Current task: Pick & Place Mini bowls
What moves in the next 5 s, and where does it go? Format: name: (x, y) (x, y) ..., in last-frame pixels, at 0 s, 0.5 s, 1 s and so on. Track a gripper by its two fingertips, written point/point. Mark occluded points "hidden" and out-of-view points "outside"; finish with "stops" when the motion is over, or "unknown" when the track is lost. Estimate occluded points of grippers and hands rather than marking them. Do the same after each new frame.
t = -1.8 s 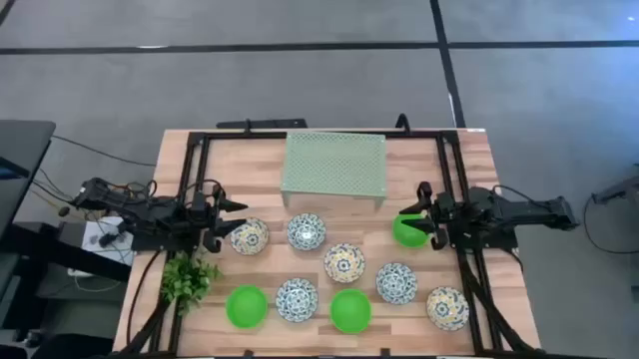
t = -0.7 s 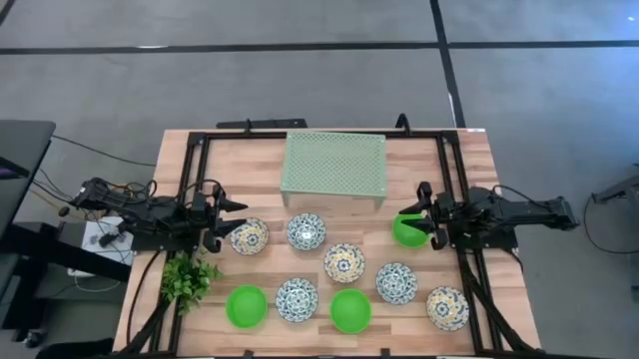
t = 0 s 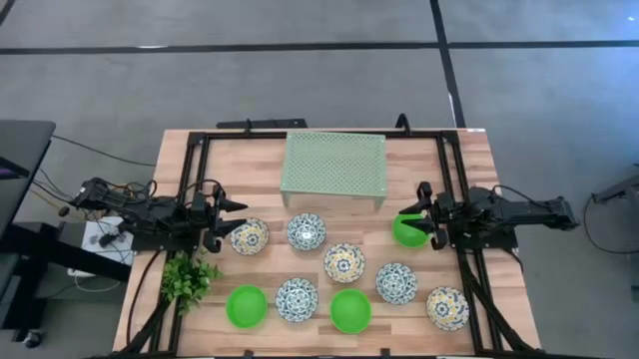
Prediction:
robot's left gripper: (248, 208)/(247, 221) (248, 208)/(247, 221) (248, 208)/(247, 221) (248, 208)/(247, 221) (248, 208)/(247, 221) (248, 208)/(247, 221) (248, 208)/(247, 221) (245, 204)/(245, 219) (247, 204)/(246, 216) (262, 210)/(263, 220) (250, 203)/(255, 216)
robot's right gripper: (401, 221)/(399, 213) (401, 221)/(399, 213) (401, 221)/(399, 213) (401, 221)/(399, 213) (401, 221)/(399, 213) (401, 221)/(399, 213) (402, 220)/(400, 213) (404, 219)/(402, 211) (404, 214)/(401, 206) (389, 217)/(387, 209) (379, 224)/(377, 216)

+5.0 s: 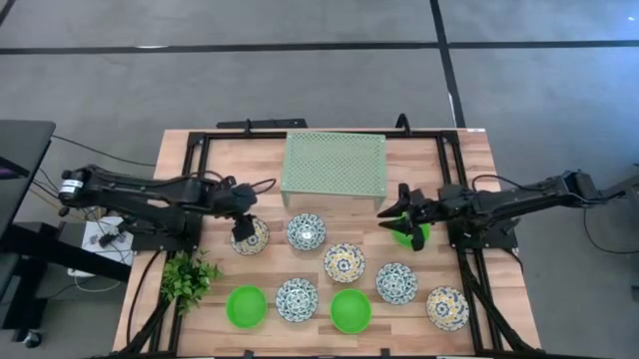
yellow and blue patterned bowl: (249, 236) (249, 236) (252, 238) (260, 237) (282, 213) (300, 171) (297, 155) stops
robot's left gripper: (250, 203)/(255, 216) (241, 214)/(246, 225) (246, 228)/(246, 229) (259, 224)/(259, 225) (281, 194)/(282, 195) (290, 155)/(291, 156) (285, 151)/(286, 152) (286, 153)/(287, 154) (284, 152)/(288, 154) (283, 151)/(289, 153) (273, 141)/(279, 145)
robot's right gripper: (379, 224)/(377, 216) (374, 227)/(373, 219) (373, 226)/(372, 219) (373, 225)/(371, 218) (372, 223)/(371, 215) (371, 211)/(370, 204) (372, 214)/(371, 207) (373, 219)/(371, 212) stops

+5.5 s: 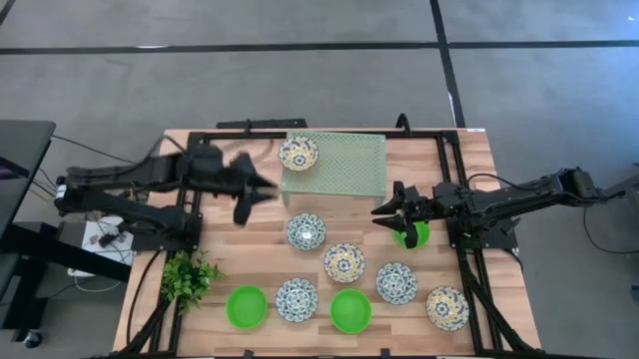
blue and white patterned bowl: (306, 232) (306, 232) (306, 232) (306, 232) (306, 232) (306, 232) (307, 233) hidden hidden (338, 169) hidden
robot's left gripper: (278, 189)/(278, 198) (282, 239)/(280, 247) stops
robot's right gripper: (372, 221)/(371, 213) (367, 225)/(366, 218) (349, 244)/(349, 237) (343, 248)/(344, 240) (325, 248)/(324, 240) (313, 253)/(310, 245) (316, 254)/(313, 246) (313, 248)/(313, 247) (324, 242)/(324, 241) (335, 190)/(335, 189) (339, 174)/(339, 173)

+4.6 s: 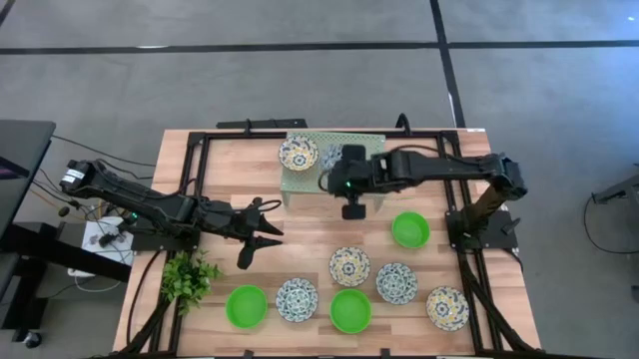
robot's left gripper: (283, 235)/(282, 243) (284, 232)/(283, 240) (284, 223)/(284, 231) stops
robot's right gripper: (336, 184)/(336, 183) (339, 172)/(339, 171) (339, 172)/(339, 171) (339, 172)/(339, 169) (341, 173)/(341, 169) (342, 178)/(342, 174) (347, 180)/(347, 176) (390, 210)/(390, 206) (415, 229)/(417, 226) (408, 234)/(409, 231) (421, 228)/(422, 224)

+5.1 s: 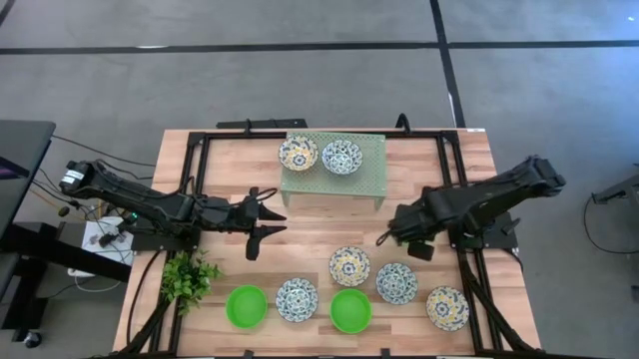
green plastic bowl: hidden (410, 229) (410, 229) (411, 229) (412, 227) (397, 187) (390, 164) (389, 161) (385, 161) (381, 160) (378, 159)
robot's right gripper: (421, 229)/(422, 225) (418, 253)/(420, 242) (417, 256)/(419, 245) (412, 252)/(412, 244) (413, 246)/(413, 245) (400, 209)/(400, 209) (392, 185)/(392, 185) (388, 178)/(388, 178) (382, 181)/(382, 180) (380, 179)/(379, 176) (375, 177)/(375, 176)

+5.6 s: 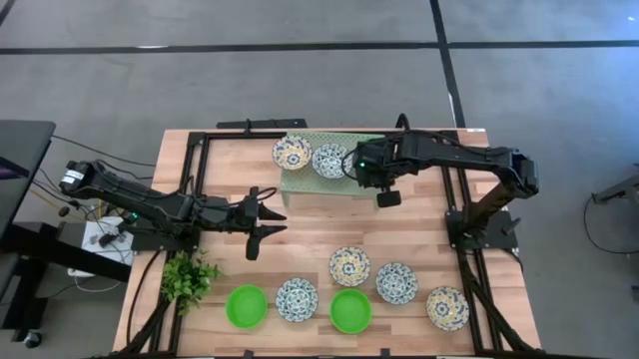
robot's left gripper: (287, 219)/(287, 227) (287, 219)/(287, 227) (287, 220)/(287, 227) (285, 236)/(284, 243) (295, 241)/(294, 248) (317, 244)/(317, 250) (314, 249)/(316, 254) (296, 273)/(295, 279) (290, 273)/(290, 279) (289, 276)/(289, 282) (288, 278)/(289, 284)
robot's right gripper: (374, 178)/(374, 176) (376, 178)/(375, 171) (378, 192)/(378, 184) (398, 245)/(396, 237) (392, 259)/(391, 252) (389, 261)/(388, 253) (382, 250)/(382, 243) (379, 248)/(380, 242) stops

